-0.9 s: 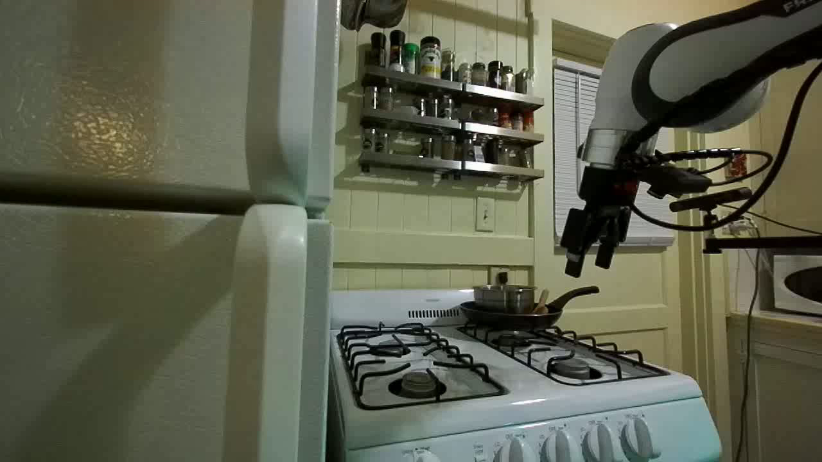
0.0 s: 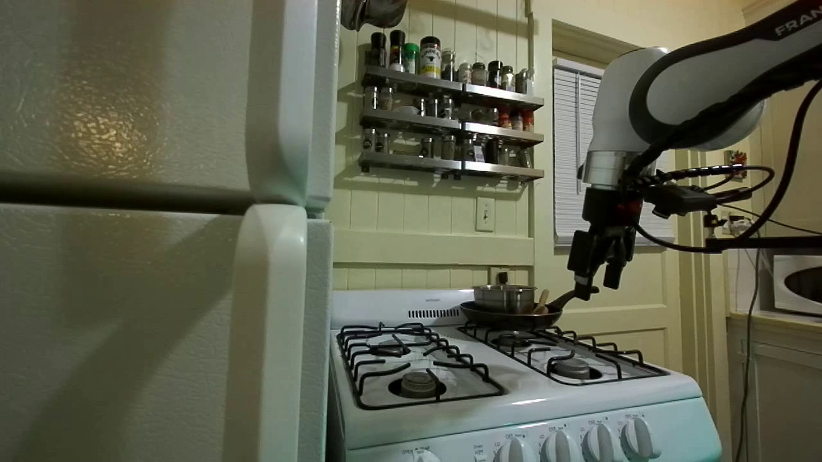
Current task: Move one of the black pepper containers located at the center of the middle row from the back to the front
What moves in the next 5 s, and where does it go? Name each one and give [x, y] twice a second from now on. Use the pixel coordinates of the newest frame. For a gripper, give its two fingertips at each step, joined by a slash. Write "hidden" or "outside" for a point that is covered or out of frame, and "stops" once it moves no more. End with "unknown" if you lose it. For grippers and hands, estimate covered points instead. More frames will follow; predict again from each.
gripper: [608, 288]/[583, 298] [582, 249]/[552, 255] [547, 174]/[517, 176] [525, 138]/[496, 138] [518, 137]/[489, 137] [499, 103]/[468, 103] [490, 96]/[460, 96] [475, 111]/[446, 109] [476, 112]/[448, 111] [480, 115]/[452, 114] [477, 117]/[454, 117]

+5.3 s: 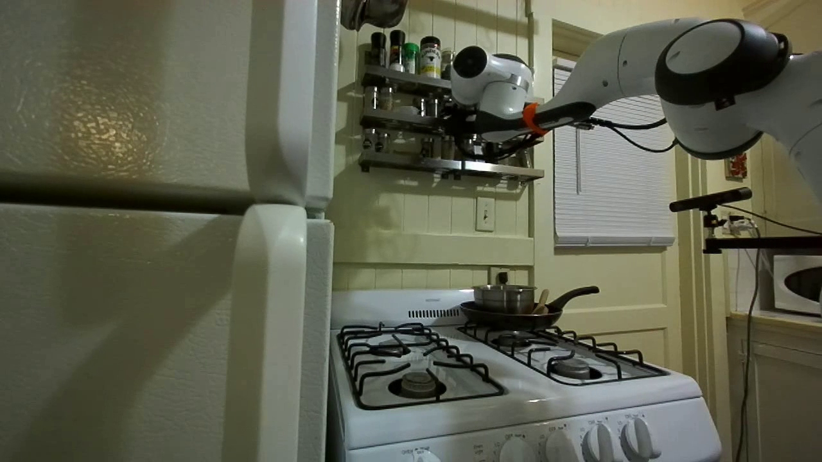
gripper: [478, 117]/[456, 117] [484, 113]/[468, 114] [493, 114]/[468, 115] [493, 117]/[467, 117] [487, 119]/[471, 118] [485, 115]/[471, 113] [484, 102]/[480, 101] [483, 105]/[482, 105] [476, 107]/[476, 107] [484, 96]/[471, 94] [507, 86]/[475, 80]

